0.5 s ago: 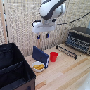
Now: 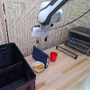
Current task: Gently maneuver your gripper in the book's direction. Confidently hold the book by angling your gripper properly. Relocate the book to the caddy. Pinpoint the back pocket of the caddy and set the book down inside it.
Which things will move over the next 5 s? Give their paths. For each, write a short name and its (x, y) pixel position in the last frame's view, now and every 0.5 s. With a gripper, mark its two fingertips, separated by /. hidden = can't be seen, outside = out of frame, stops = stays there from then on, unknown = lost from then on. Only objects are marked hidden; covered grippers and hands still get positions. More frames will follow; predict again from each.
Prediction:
dark blue book: (40, 57) (40, 57) (40, 57) (41, 57) (41, 56) (41, 48) (41, 39) (42, 32) (42, 28) (41, 26) (38, 26)
gripper: (46, 41)/(39, 42) (44, 47)/(38, 49) (44, 53)/(38, 55) (42, 54)/(39, 55) (41, 53)/(39, 54) (41, 45)/(39, 45) (41, 36)/(39, 36) (42, 29)/(40, 29) (44, 24)/(41, 24) (44, 22)/(41, 22) (41, 23)/(39, 22)

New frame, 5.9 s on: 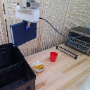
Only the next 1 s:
dark blue book: (24, 33) (15, 36) (7, 39)
gripper: (27, 29)/(25, 29) (18, 33)/(16, 32) (7, 36)/(5, 35)

